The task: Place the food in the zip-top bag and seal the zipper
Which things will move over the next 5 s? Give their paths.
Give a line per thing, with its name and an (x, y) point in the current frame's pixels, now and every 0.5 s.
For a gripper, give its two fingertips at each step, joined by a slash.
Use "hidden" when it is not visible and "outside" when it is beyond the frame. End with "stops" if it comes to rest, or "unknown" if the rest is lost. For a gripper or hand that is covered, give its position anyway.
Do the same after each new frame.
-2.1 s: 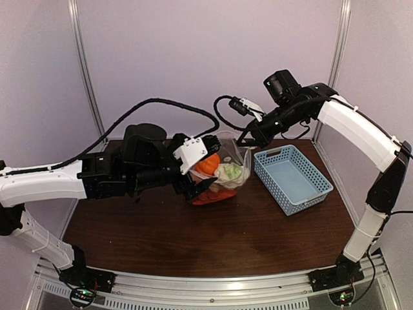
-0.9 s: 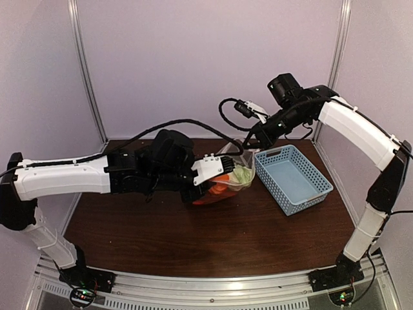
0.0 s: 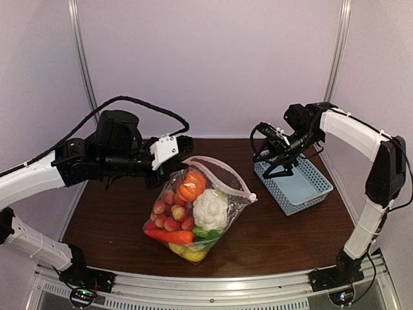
clear zip-top bag of toy food: (196, 207) (192, 203) (187, 195) (182, 188) (179, 187) (186, 187) (198, 190) (201, 192) stops
robot's left gripper: (186, 165)/(186, 166) (176, 157)/(176, 157) (169, 150)/(169, 151) (157, 149)/(157, 149) (153, 150)/(153, 151) (148, 148)/(160, 156) (203, 124)/(216, 141) (224, 137)/(229, 145) (229, 146)/(231, 151) (229, 151)/(230, 153) (228, 151)/(229, 152)
robot's right gripper: (264, 178)/(254, 162) (255, 202)/(244, 190) (235, 186)/(227, 173) (229, 192)/(222, 179) (214, 178)/(213, 177) (218, 166)/(218, 166) (224, 165)/(224, 165) (226, 168)/(226, 168) stops

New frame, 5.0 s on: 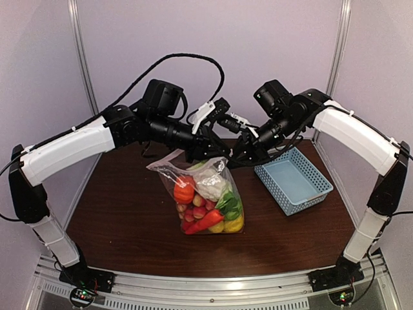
clear zip-top bag of toy food: (201, 192) (201, 192) (202, 191) (204, 190) (208, 187) (210, 185) (209, 185) (210, 184) (218, 180) (223, 181) (224, 179)
robot's left gripper: (228, 151)/(229, 152) (228, 150)/(229, 151) (229, 149)/(230, 151) (229, 145)/(229, 147) (216, 145)/(217, 147) (213, 144)/(214, 145) (219, 143)/(220, 145) (218, 143)/(219, 145) (204, 148)/(205, 149) (188, 156)/(189, 158) (186, 160)/(187, 162)
robot's right gripper: (228, 167)/(227, 165) (227, 162)/(227, 162) (229, 158)/(228, 155) (234, 151)/(234, 151) (254, 132)/(254, 132) (245, 141)/(243, 133) (231, 142)/(230, 135) (233, 139)/(233, 139) (248, 132)/(247, 132) (253, 131)/(253, 131) (253, 130)/(253, 130)

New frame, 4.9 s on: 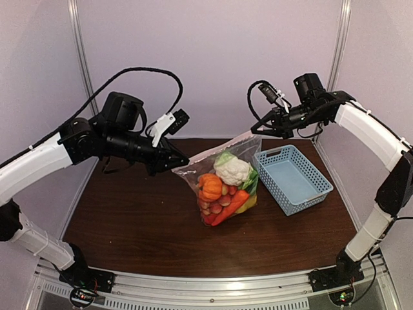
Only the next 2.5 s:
clear zip-top bag of toy food: (224, 178) (225, 181) (227, 181) (227, 181) (221, 174) (215, 166)
robot's left gripper: (186, 160)/(187, 162) (183, 162)/(184, 164) (191, 144)/(202, 163) (219, 150)/(224, 158) (220, 149)/(220, 149) (206, 123)/(206, 124)
robot's right gripper: (253, 131)/(253, 131) (252, 132)/(252, 132) (251, 133)/(251, 133) (250, 134)/(250, 134) (252, 134)/(252, 129) (281, 115)/(292, 107)

